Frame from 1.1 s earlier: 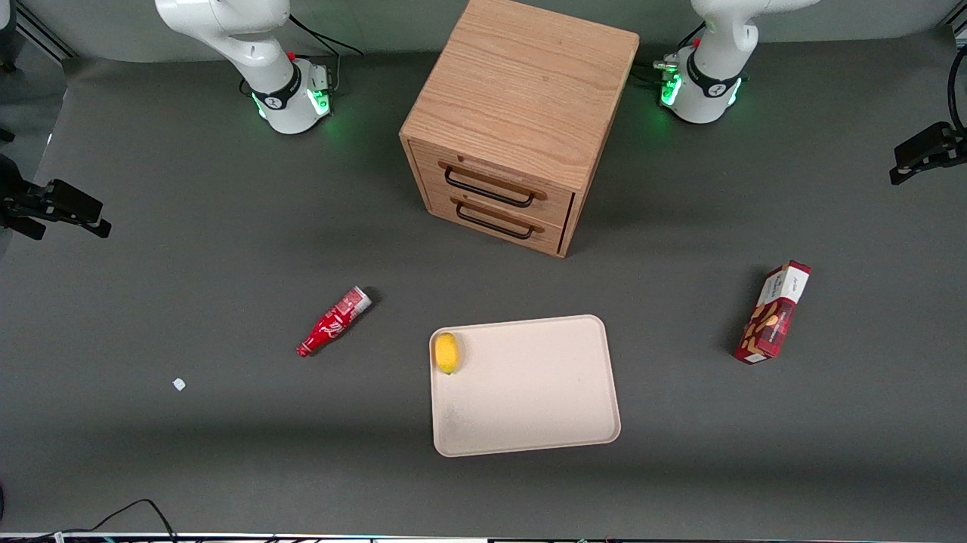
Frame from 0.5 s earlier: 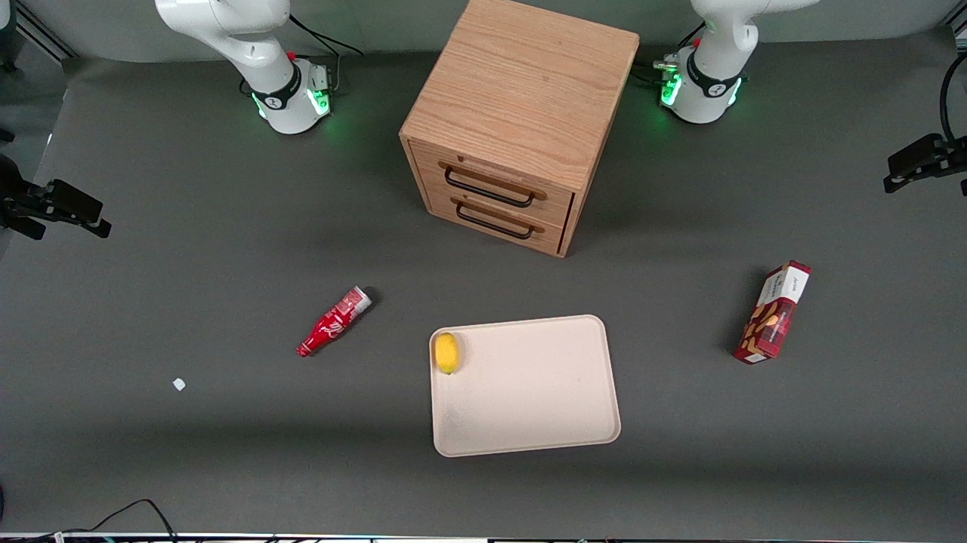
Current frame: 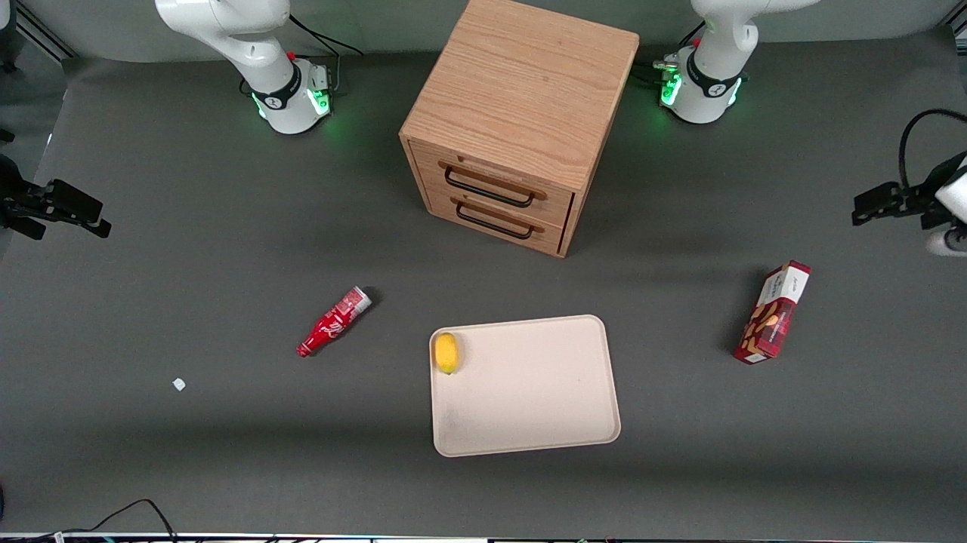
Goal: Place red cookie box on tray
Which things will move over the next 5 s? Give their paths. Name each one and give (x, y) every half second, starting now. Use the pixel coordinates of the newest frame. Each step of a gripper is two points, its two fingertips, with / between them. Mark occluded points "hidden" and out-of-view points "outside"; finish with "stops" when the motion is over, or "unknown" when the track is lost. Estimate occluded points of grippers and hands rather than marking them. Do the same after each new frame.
red cookie box: (772, 312) (772, 312) (772, 312) (772, 312) (772, 312) (772, 312) (784, 312) (798, 311) (774, 315) (688, 339) (633, 357)
gripper: (858, 219)/(923, 222) (826, 263)/(884, 271) (788, 289)/(837, 301) (767, 301)/(813, 316) (761, 310)/(793, 322) (764, 313)/(781, 319) (771, 318)/(779, 321) (806, 315)/(815, 318) (773, 319)/(782, 320) (683, 344)/(692, 343) (616, 367)/(624, 366)

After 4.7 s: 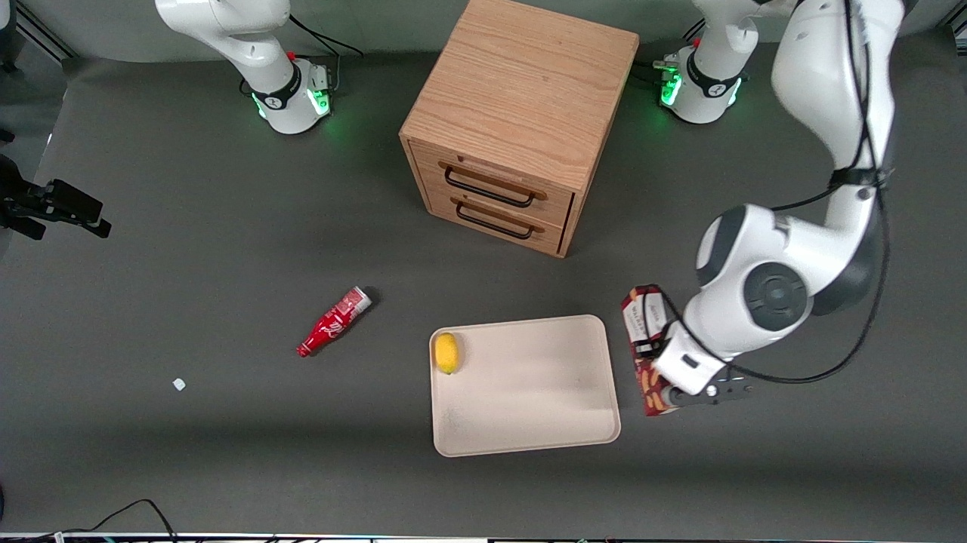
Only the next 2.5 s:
red cookie box: (651, 350) (621, 361) (602, 369) stops
gripper: (653, 356)/(661, 355) (603, 370)/(611, 369) (599, 373)/(606, 372) (588, 382)/(627, 379) (619, 397)/(667, 391) (718, 342)/(770, 333)

